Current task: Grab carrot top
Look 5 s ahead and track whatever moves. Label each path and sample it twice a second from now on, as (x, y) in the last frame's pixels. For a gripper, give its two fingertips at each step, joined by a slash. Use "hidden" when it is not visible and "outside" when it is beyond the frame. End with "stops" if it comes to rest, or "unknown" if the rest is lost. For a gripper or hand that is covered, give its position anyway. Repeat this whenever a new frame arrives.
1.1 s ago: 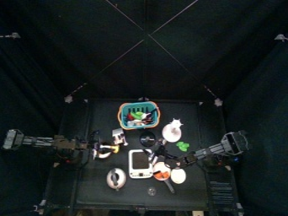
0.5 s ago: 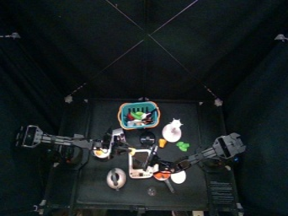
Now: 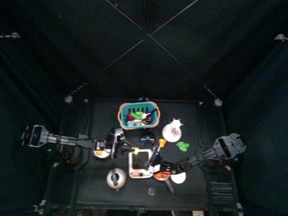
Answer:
left gripper: (135, 149)/(134, 152) (136, 147)/(135, 150) (135, 146)/(134, 151) (132, 145)/(133, 151) (120, 144)/(119, 151) (110, 144)/(107, 152) (110, 145)/(107, 152) (108, 145)/(105, 152) (105, 146)/(101, 153) stops
right gripper: (140, 150)/(136, 157) (141, 150)/(136, 156) (148, 150)/(144, 155) (161, 151)/(158, 155) stops

